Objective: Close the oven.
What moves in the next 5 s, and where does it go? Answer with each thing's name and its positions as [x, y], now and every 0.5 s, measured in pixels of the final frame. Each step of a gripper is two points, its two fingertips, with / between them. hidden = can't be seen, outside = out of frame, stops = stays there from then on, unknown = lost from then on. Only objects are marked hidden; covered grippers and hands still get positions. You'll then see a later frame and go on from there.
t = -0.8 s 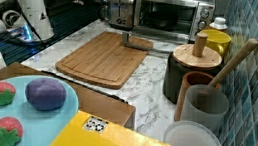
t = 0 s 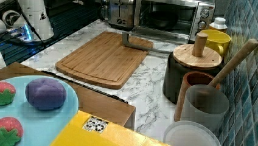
glass toaster oven door: [156, 40] [156, 40] [156, 40] [156, 40] [156, 40] [156, 40] [156, 40] [156, 39] [157, 35] [160, 28] [163, 22]
robot gripper: outside outside outside [136, 39]/[146, 42] [139, 41]/[145, 43] [141, 42]/[145, 45] [141, 44]/[144, 46] [141, 44]/[144, 45] [142, 39]/[145, 40] [146, 29]/[149, 29] outside

